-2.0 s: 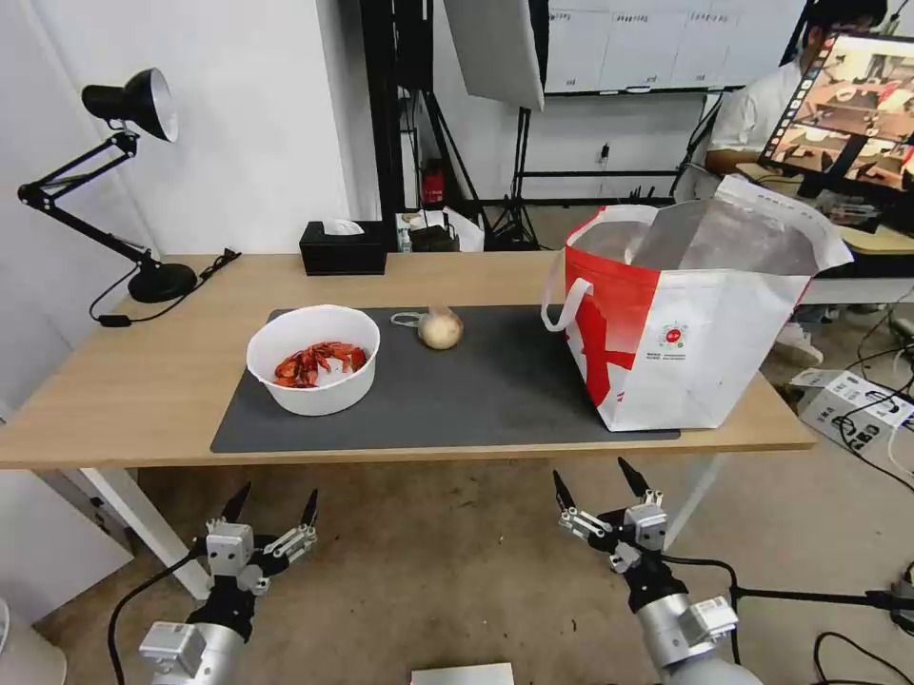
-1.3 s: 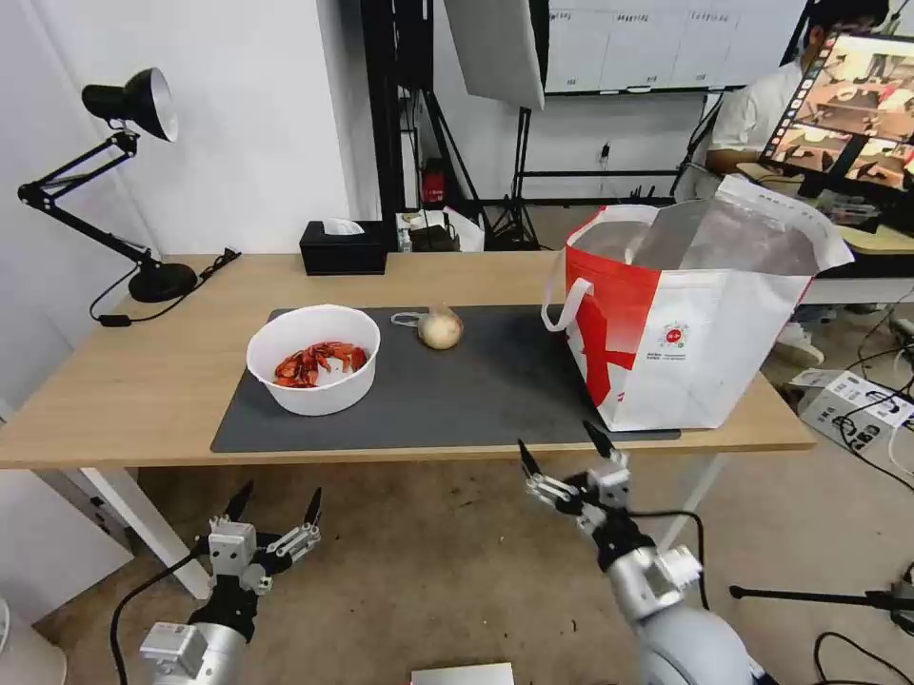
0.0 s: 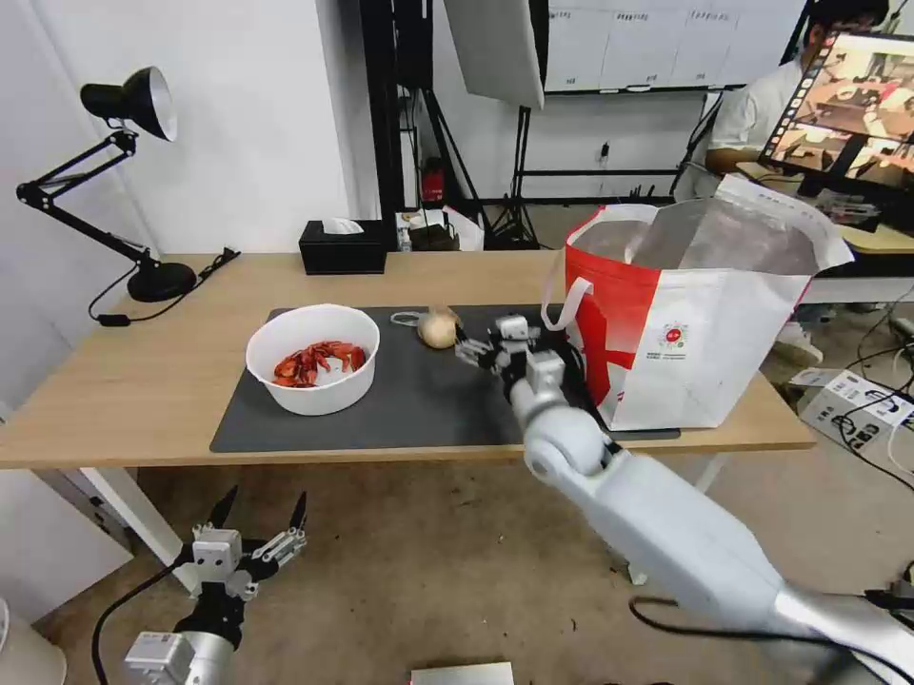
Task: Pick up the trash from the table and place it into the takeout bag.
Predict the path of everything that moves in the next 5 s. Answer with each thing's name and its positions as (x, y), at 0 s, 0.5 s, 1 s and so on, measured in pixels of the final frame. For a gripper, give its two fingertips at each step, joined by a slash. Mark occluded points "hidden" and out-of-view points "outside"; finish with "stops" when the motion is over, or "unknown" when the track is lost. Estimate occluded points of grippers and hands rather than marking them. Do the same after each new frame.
onion with white string: (438, 328) (438, 328) (438, 328) (438, 328) (441, 325) (463, 296) (510, 208) (606, 176) (650, 183) (665, 197) (714, 224)
robot's left gripper: (234, 492)/(306, 495) (227, 495)/(298, 495) (223, 492)/(293, 492) (222, 493)/(292, 494) (222, 495)/(292, 495) (225, 492)/(296, 493) (235, 494)/(307, 497) (238, 493)/(310, 497) (245, 487)/(318, 492) stops
robot's right gripper: (515, 323)/(460, 335) (478, 293)/(430, 304) (462, 303)/(416, 318) (463, 316)/(417, 331) (458, 327)/(434, 335) (463, 303)/(459, 304) (500, 222)/(495, 224) (608, 173)/(602, 173) (666, 194)/(660, 194) (677, 209)/(650, 209) (701, 210)/(631, 209)

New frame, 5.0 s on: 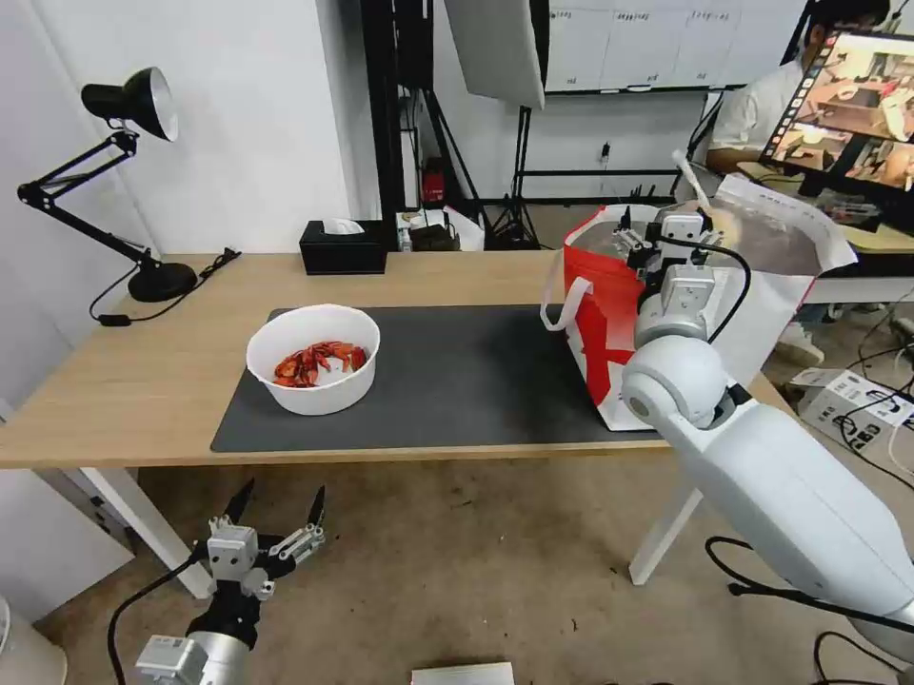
robot's left gripper: (251, 484)/(324, 490) (253, 484)/(326, 490) (252, 481)/(326, 487) (252, 479)/(327, 485) (252, 477)/(327, 483) (257, 479)/(331, 485) (265, 480)/(336, 487) (268, 482)/(339, 489) (264, 481)/(334, 488) (221, 378)/(292, 389) (204, 333)/(269, 347)
robot's right gripper: (701, 210)/(631, 209) (705, 217)/(626, 216) (711, 214)/(631, 213) (732, 206)/(648, 204) (744, 188)/(655, 187) (643, 304)/(573, 316) (631, 428)/(568, 440) (638, 450)/(574, 458) stops

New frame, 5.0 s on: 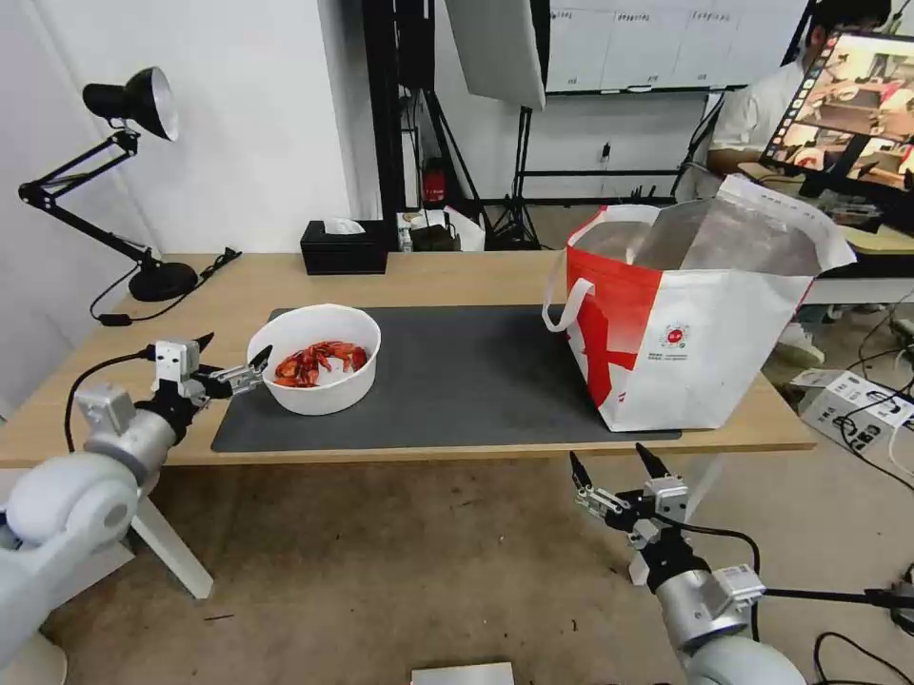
white bowl of crayfish shells: (314, 358) (314, 358) (314, 358) (314, 358) (314, 358) (321, 358) (324, 362) (361, 331) (397, 300) (419, 288) (454, 256)
robot's left gripper: (204, 333)/(269, 347) (222, 346)/(275, 344) (222, 348)/(274, 338) (243, 348)/(294, 336) (250, 353)/(293, 343) (266, 354)/(281, 351) (276, 356)/(276, 356) (285, 326)/(286, 326) (348, 268)/(348, 268) (364, 254)/(365, 254) (398, 216)/(398, 216)

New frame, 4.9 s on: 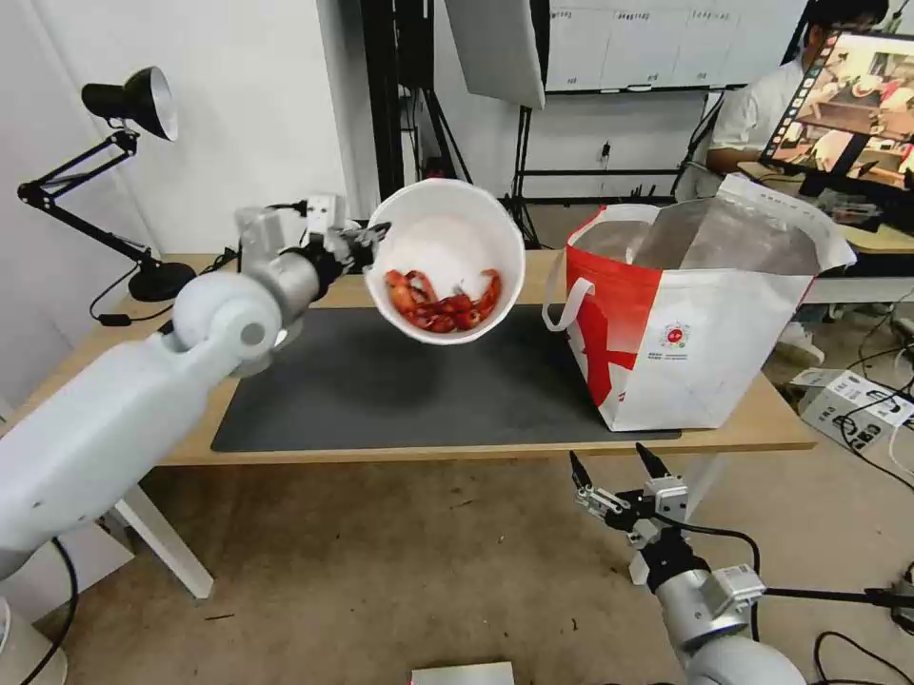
white bowl of crayfish shells: (444, 261) (520, 225) (596, 190) (658, 168) (660, 197) (665, 225) (664, 260) (626, 293) stops
robot's left gripper: (389, 223)/(390, 223) (465, 108)/(465, 108) (543, 108)/(544, 108) (589, 130)/(589, 130) (593, 165)/(593, 165) (609, 180)/(609, 180) (623, 215)/(623, 215) (619, 227)/(637, 235) (592, 216)/(643, 236) (491, 207)/(548, 226) (345, 252)/(401, 267)

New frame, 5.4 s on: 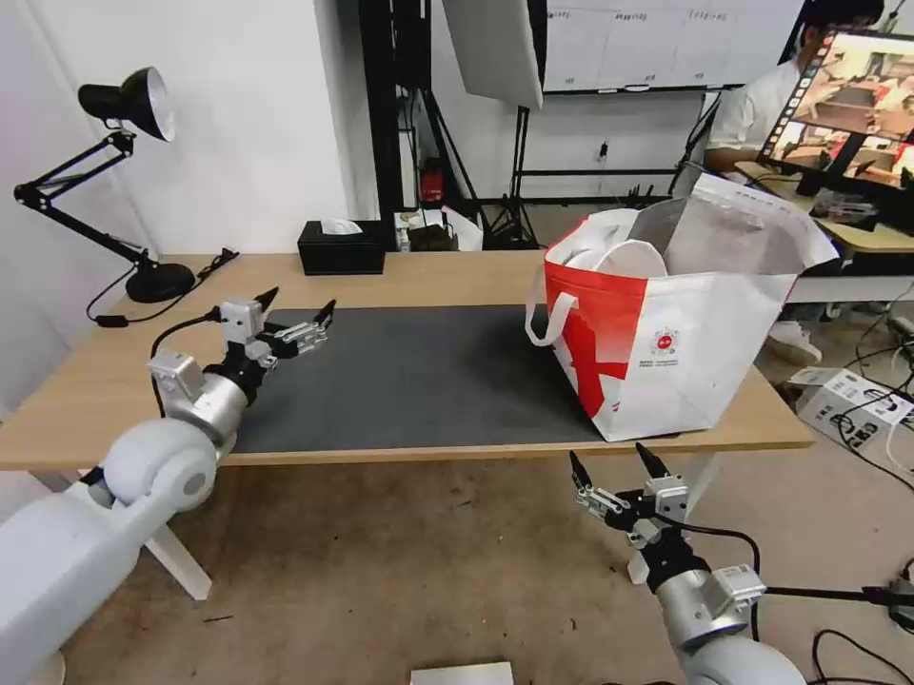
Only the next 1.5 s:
robot's left gripper: (275, 291)/(334, 302) (174, 376)/(246, 366) (185, 471)/(258, 459) (211, 476)/(282, 469)

